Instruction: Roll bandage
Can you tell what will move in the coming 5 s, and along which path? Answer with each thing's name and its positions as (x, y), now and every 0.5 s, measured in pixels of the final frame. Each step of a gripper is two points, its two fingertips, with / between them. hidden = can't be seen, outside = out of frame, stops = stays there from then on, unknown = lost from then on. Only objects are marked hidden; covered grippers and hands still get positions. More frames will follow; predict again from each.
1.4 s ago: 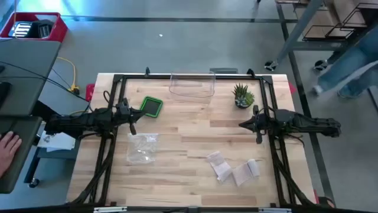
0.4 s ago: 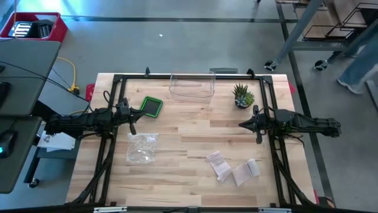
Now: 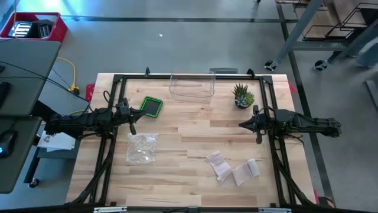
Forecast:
robot's left gripper: (147, 112)/(147, 112) (147, 112)/(147, 112) (147, 112)/(148, 112) (147, 112)/(148, 112) (147, 112)/(148, 112) (145, 108)/(145, 108) (161, 108)/(161, 109) (185, 128)/(186, 131) (204, 151)/(204, 154) (220, 165)/(219, 165) (213, 158)/(213, 158)
robot's right gripper: (238, 125)/(238, 125) (238, 125)/(238, 125) (238, 125)/(238, 125) (267, 100)/(267, 100) (242, 97)/(242, 97) (226, 89)/(226, 89) (239, 122)/(239, 122) (263, 158)/(263, 158) (260, 166)/(260, 166) stops

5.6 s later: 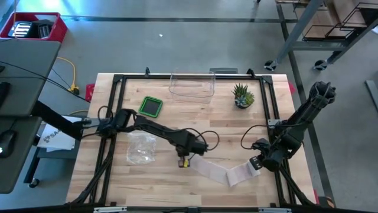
white bandage: (223, 169) (215, 168) (215, 168) (206, 163) stops
clear plastic bag: (142, 148) (142, 148) (142, 148) (141, 148) (138, 148) (138, 148) (139, 146) (143, 134) (148, 118) stops
robot's left gripper: (182, 151)/(182, 151) (178, 153)/(178, 153) (194, 163)/(194, 163) (177, 159)/(177, 159) (177, 152)/(177, 152) (156, 143)/(156, 143) (137, 152)/(137, 152) (146, 131)/(146, 131) (149, 120)/(149, 120) (190, 153)/(190, 153) (198, 159)/(198, 159)
robot's right gripper: (259, 165)/(259, 165) (261, 165)/(261, 165) (262, 169)/(262, 169) (263, 169)/(263, 169) (256, 170)/(256, 170) (255, 170)/(255, 170) (255, 170)/(255, 170) (253, 169)/(253, 169) (257, 165)/(257, 165) (255, 168)/(255, 168) (251, 170)/(251, 170)

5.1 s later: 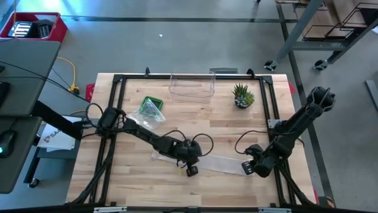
robot's left gripper: (199, 161)/(199, 161) (202, 161)/(202, 161) (201, 160)/(201, 160) (201, 160)/(201, 160) (201, 160)/(201, 160) (201, 160)/(201, 160) (203, 159)/(203, 159) (220, 157)/(221, 161) (232, 162)/(232, 167) (227, 166)/(227, 167) (224, 167)/(224, 167)
robot's right gripper: (251, 170)/(251, 170) (252, 170)/(252, 170) (246, 168)/(246, 168) (259, 163)/(259, 163) (260, 168)/(260, 168) (249, 170)/(249, 170) (250, 165)/(250, 165) (259, 164)/(259, 164) (262, 160)/(262, 160) (260, 167)/(260, 167) (263, 169)/(263, 169)

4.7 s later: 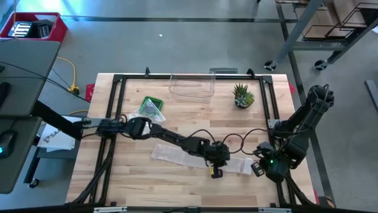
robot's right gripper: (261, 167)/(261, 167) (262, 168)/(262, 168) (253, 167)/(253, 167) (249, 170)/(249, 170) (239, 169)/(239, 169) (245, 165)/(245, 165) stops

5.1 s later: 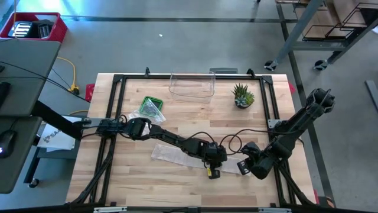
white bandage: (202, 161) (202, 161) (202, 161) (203, 161) (202, 161) (201, 160) (200, 159) (198, 158) (197, 157) (196, 156) (196, 154)
robot's left gripper: (221, 164)/(221, 164) (221, 165)/(221, 165) (221, 165)/(221, 165) (222, 165)/(222, 165) (220, 165)/(220, 165) (219, 164)/(219, 164) (215, 162)/(215, 162) (209, 157)/(209, 157) (213, 158)/(213, 158) (207, 158)/(207, 158) (203, 154)/(203, 154)
robot's right gripper: (244, 167)/(244, 167) (244, 167)/(244, 167) (258, 174)/(258, 174) (259, 172)/(259, 172) (251, 170)/(251, 170) (246, 170)/(246, 170) (243, 166)/(243, 166) (239, 163)/(239, 163) (234, 161)/(234, 161) stops

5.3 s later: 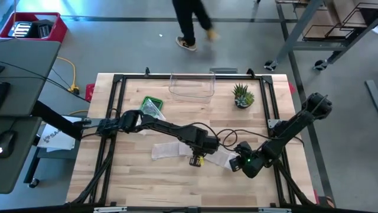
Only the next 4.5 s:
white bandage: (196, 154) (196, 154) (196, 154) (196, 153) (195, 153) (194, 153) (190, 155) (184, 157) stops
robot's left gripper: (201, 152)/(201, 152) (189, 143)/(189, 143) (157, 152)/(157, 152) (156, 154)/(156, 154) (149, 153)/(149, 153) (145, 152)/(145, 152) (132, 158)/(132, 158) (126, 155)/(126, 155) (132, 153)/(132, 153) (125, 152)/(125, 152)

